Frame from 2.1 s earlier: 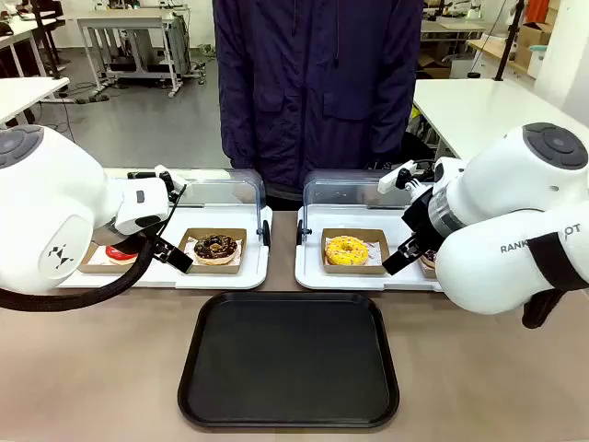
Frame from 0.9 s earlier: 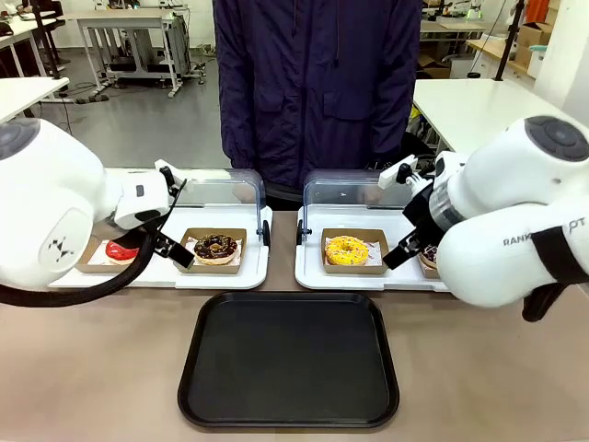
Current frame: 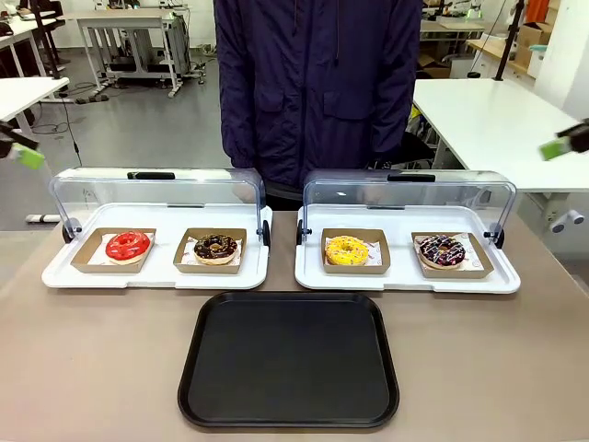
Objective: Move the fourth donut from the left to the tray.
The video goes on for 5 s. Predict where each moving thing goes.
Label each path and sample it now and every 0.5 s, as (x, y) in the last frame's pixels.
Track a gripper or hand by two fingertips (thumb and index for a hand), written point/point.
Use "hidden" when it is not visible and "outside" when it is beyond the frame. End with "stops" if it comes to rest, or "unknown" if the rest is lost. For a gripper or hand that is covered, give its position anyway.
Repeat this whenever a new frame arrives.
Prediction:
hand on the right: (365, 200)/(371, 206) (365, 200)/(371, 206) (365, 200)/(371, 206) (365, 200)/(371, 206) (365, 200)/(371, 206) (365, 200)/(371, 206) (365, 198)/(370, 206) (366, 191)/(368, 204) (367, 184)/(365, 203) (401, 162)/(401, 185) (454, 143)/(459, 169)

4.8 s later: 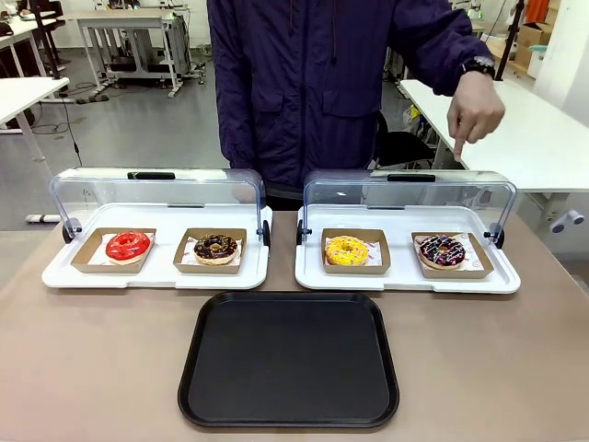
right gripper: outside outside outside outside outside (551, 192)/(551, 167) (527, 239)/(518, 203) (500, 275)/(486, 234) (490, 279)/(478, 238) (485, 279)/(474, 239) (484, 277)/(471, 238)
hand on the left: (253, 199)/(246, 204) (250, 200)/(243, 205) (235, 200)/(227, 206) (227, 200)/(220, 206) (239, 200)/(231, 206) (250, 200)/(243, 205) (255, 200)/(248, 205) stops
hand on the right: (453, 135)/(456, 160) (456, 155)/(462, 181) stops

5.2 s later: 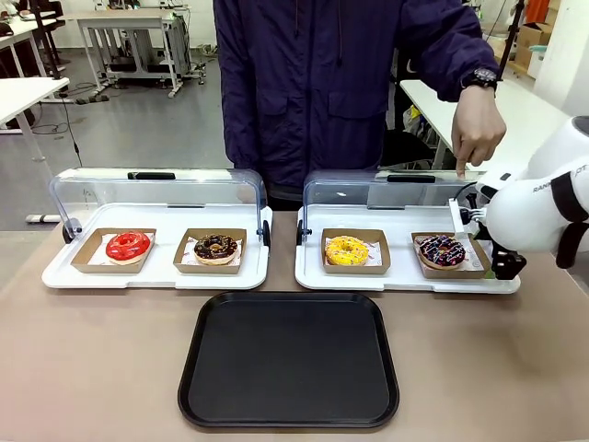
chocolate donut with white drizzle in a cardboard box: (451, 255) (451, 255) (450, 254) (449, 250) (449, 246) (447, 246) (445, 238) (441, 227) (415, 229) (368, 243) (316, 295)
right gripper: (484, 276)/(470, 238) (480, 282)/(469, 244) (479, 280)/(471, 251) (476, 274)/(473, 259) (474, 270)/(475, 260) (474, 269)/(475, 259) (473, 261)/(474, 251) (468, 252)/(470, 242) (444, 258)/(447, 247) (400, 274)/(403, 264) (353, 325)/(354, 314)
hand on the right: (456, 157)/(461, 180) (455, 156)/(461, 180) (455, 156)/(461, 180) (455, 156)/(461, 180) (431, 152)/(436, 170) (387, 166)/(390, 175) (375, 196)/(378, 206) (373, 199)/(377, 207) stops

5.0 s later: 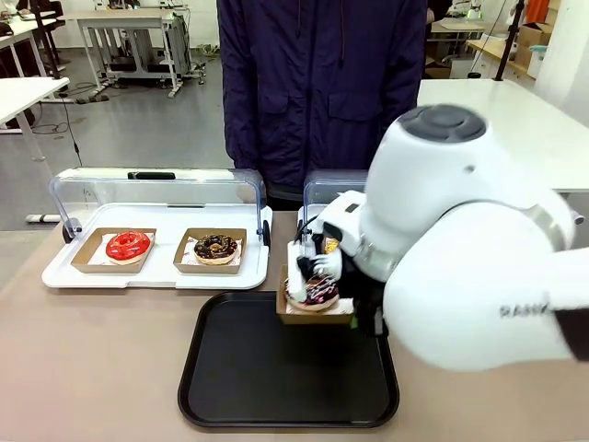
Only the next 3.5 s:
chocolate donut with white drizzle in a cardboard box: (316, 295) (289, 322) (275, 341) (279, 341) stops
right gripper: (353, 325)/(354, 314) (325, 353)/(326, 342) (310, 373)/(311, 362) (314, 375)/(314, 363) (314, 376)/(314, 359) (316, 378)/(315, 341) (319, 369)/(318, 322) (323, 369)/(321, 320)

